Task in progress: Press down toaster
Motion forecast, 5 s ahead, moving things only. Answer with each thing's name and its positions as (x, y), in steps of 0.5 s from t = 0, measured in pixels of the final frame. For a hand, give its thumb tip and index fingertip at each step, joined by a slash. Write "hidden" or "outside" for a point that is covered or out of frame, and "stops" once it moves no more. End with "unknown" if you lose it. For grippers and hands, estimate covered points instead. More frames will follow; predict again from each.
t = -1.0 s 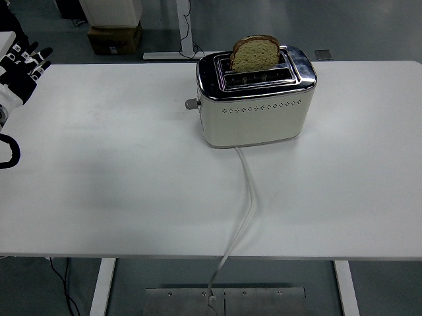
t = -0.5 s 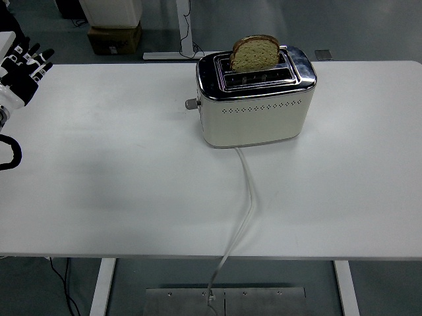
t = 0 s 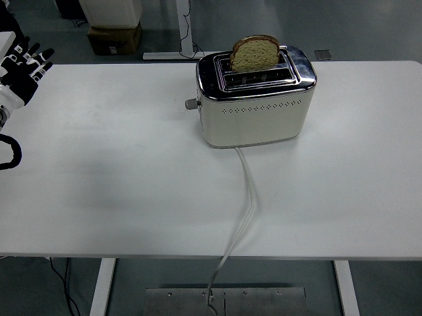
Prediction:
black and white robot hand: (53, 51)/(28, 38) (54, 54)/(28, 41) (63, 53)/(38, 36) (79, 51)/(59, 15) (101, 86)/(100, 35) (120, 119)/(136, 63) (146, 129)/(168, 73) (159, 134)/(179, 80) (166, 139)/(187, 85) (167, 144)/(187, 91) (172, 145)/(192, 93)

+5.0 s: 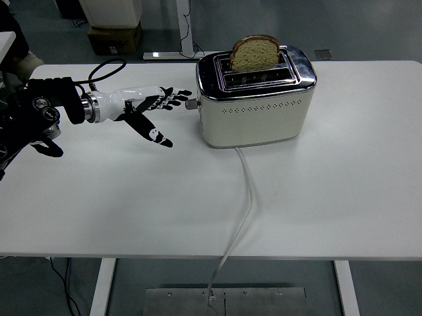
slice of bread: (255, 57) (255, 57) (255, 58) (255, 60) (255, 64) (255, 69) (255, 72) (254, 72) (254, 72) (255, 59) (255, 55)
gray toaster lever: (192, 104) (192, 104) (193, 106) (194, 108) (194, 110) (194, 114) (195, 117) (194, 119) (194, 117) (193, 107) (193, 104)
black and white robot hand: (172, 145)/(191, 93) (176, 146)/(196, 94) (179, 150)/(198, 98) (180, 152)/(198, 99) (181, 153)/(198, 102) (183, 156)/(198, 105) (184, 158)/(198, 108) (184, 161)/(197, 111) (177, 164)/(190, 115) (154, 160)/(163, 112) (139, 104)/(135, 57)

